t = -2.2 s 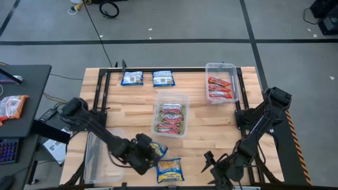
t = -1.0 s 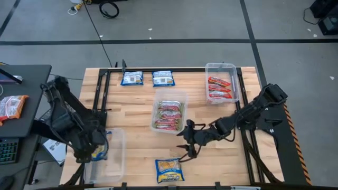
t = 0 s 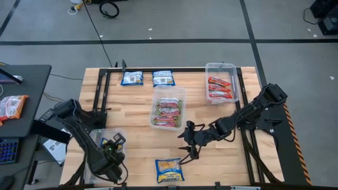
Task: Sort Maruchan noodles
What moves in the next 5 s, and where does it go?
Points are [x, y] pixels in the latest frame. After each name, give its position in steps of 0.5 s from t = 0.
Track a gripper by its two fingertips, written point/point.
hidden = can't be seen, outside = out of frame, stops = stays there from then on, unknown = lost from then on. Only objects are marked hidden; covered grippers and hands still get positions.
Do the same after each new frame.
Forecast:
blue and yellow noodle packet: [170, 170] [170, 170] [170, 170] [170, 170] [170, 170] [170, 170] [169, 170] [168, 170] [165, 164] [160, 156] [159, 157]
robot's left gripper: [112, 144]/[111, 144] [111, 138]/[111, 139] [112, 137]/[111, 139] [114, 138]/[111, 142] [118, 149]/[115, 154] [144, 161]/[143, 169] [164, 170]/[163, 177] [164, 183]/[162, 189] [154, 160]/[154, 166] [144, 149]/[147, 154] [150, 150]/[153, 157]
robot's right gripper: [179, 148]/[178, 138] [186, 162]/[183, 151] [188, 164]/[184, 154] [189, 165]/[185, 156] [187, 165]/[184, 155] [186, 166]/[182, 156] [185, 164]/[182, 154] [188, 166]/[184, 156] [190, 169]/[186, 159] [192, 170]/[188, 161] [193, 173]/[190, 163]

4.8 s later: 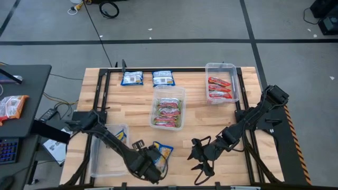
blue and yellow noodle packet: [114, 138] [114, 138] [114, 138] [114, 138] [114, 138] [114, 138] [114, 138] [114, 138] [114, 137] [118, 131] [118, 131]
blue and yellow noodle packet: [160, 156] [158, 159] [159, 159] [160, 159] [158, 156] [147, 147] [127, 151] [112, 147] [114, 143] [116, 140] [116, 141]
robot's left gripper: [147, 154]/[149, 159] [152, 146]/[156, 154] [149, 146]/[154, 153] [150, 152]/[154, 158] [155, 153]/[155, 154] [151, 144]/[151, 144] [123, 153]/[123, 153] [105, 147]/[105, 148] [108, 141]/[107, 141] [115, 135]/[114, 135] [115, 136]/[114, 137]
robot's right gripper: [192, 170]/[188, 161] [197, 177]/[193, 167] [202, 181]/[198, 171] [200, 179]/[196, 169] [198, 177]/[194, 166] [197, 175]/[193, 164] [192, 169]/[190, 159] [188, 162]/[186, 153] [187, 160]/[185, 150] [179, 147]/[177, 138] [179, 153]/[176, 143]

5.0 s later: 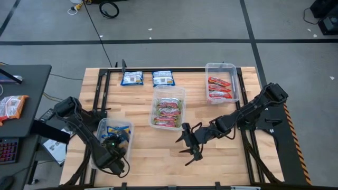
blue and yellow noodle packet: [132, 79] [132, 79] [132, 79] hidden [132, 79] [132, 79] [133, 79] [133, 79] [133, 81] [132, 84] [132, 87]
robot's left gripper: [115, 136]/[114, 137] [119, 137]/[117, 140] [133, 109]/[134, 115] [139, 85]/[141, 90] [138, 82]/[142, 88] [132, 77]/[138, 83] [131, 78]/[137, 84] [131, 80]/[136, 84] [128, 83]/[128, 84] [122, 86]/[122, 87] [127, 90]/[127, 90]
robot's right gripper: [179, 153]/[176, 143] [180, 152]/[177, 142] [187, 152]/[184, 143] [193, 159]/[190, 149] [196, 158]/[193, 149] [193, 155]/[191, 145] [192, 154]/[191, 144] [193, 154]/[191, 145] [192, 153]/[190, 144] [189, 149]/[188, 139] [174, 136]/[174, 126]

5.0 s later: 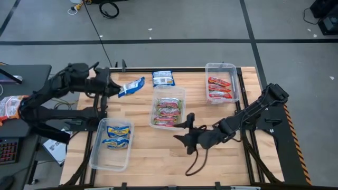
blue and yellow noodle packet: [132, 87] [140, 111] [149, 124] [160, 121] [161, 119] [166, 110] [166, 109] [166, 108] [156, 115] [131, 133] [116, 145]
robot's left gripper: [127, 90]/[127, 90] [136, 113]/[136, 114] [146, 122]/[145, 123] [154, 120]/[153, 121] [158, 116]/[156, 121] [152, 102]/[152, 113] [160, 101]/[160, 113] [168, 102]/[168, 112] [165, 110]/[165, 112] [128, 128]/[128, 130] [107, 146]/[107, 148]
robot's right gripper: [174, 136]/[174, 126] [162, 134]/[162, 120] [162, 132]/[158, 117] [160, 125]/[158, 116] [159, 121]/[159, 116] [168, 111]/[168, 107] [169, 110]/[170, 107] [169, 110]/[169, 106] [169, 110]/[169, 104] [178, 113]/[179, 105] [180, 122]/[181, 114]

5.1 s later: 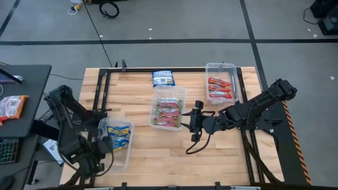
blue and yellow noodle packet: [118, 131] [120, 131] [121, 125] [119, 121] [116, 121] stops
blue and yellow noodle packet: [116, 142] [118, 140] [121, 133] [120, 130] [116, 129] stops
blue and yellow noodle packet: [113, 147] [117, 148] [121, 140] [119, 137] [117, 137] stops
clear plastic container: [112, 145] [115, 144] [118, 139] [117, 135] stops
clear container of green and red packets: [168, 108] [168, 108] [168, 108] [168, 108] [168, 108] [168, 108] [168, 108] [167, 110] [164, 113] [161, 117] [159, 119]
robot's left gripper: [106, 150]/[106, 152] [118, 153]/[118, 155] [126, 136]/[126, 138] [120, 134]/[121, 136] [111, 127]/[113, 134] [125, 109]/[128, 117] [140, 86]/[142, 95] [145, 75]/[148, 81] [151, 77]/[153, 83] [152, 75]/[154, 81] [156, 73]/[160, 77]
robot's right gripper: [181, 123]/[182, 115] [180, 124]/[181, 116] [182, 122]/[184, 114] [182, 122]/[183, 115] [182, 125]/[183, 117] [187, 120]/[188, 112] [190, 98]/[191, 91] [184, 86]/[186, 79] [181, 107]/[180, 101] [184, 114]/[183, 107] [184, 115]/[183, 108]

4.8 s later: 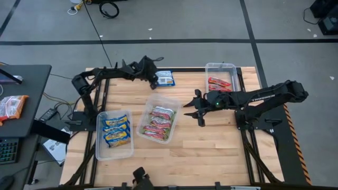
blue and white noodle packet: [163, 79] [162, 78] [163, 78] [160, 77] [167, 69] [164, 78] [170, 85] [174, 86] [177, 86] [181, 85] [181, 85]
robot's left gripper: [155, 76]/[158, 80] [155, 77]/[160, 80] [155, 77]/[159, 80] [156, 77]/[156, 77] [160, 64]/[160, 64] [160, 76]/[160, 76] [174, 79]/[174, 79] [175, 79]/[175, 80] [175, 75]/[174, 77] [165, 68]/[162, 79] [174, 78]/[174, 90]
robot's right gripper: [184, 115]/[183, 108] [184, 114]/[184, 107] [187, 118]/[186, 111] [187, 111]/[187, 104] [182, 100]/[184, 92] [182, 95]/[185, 87] [181, 91]/[181, 88] [177, 89]/[178, 85] [178, 87]/[178, 86] [187, 83]/[188, 82] [183, 85]/[183, 84]

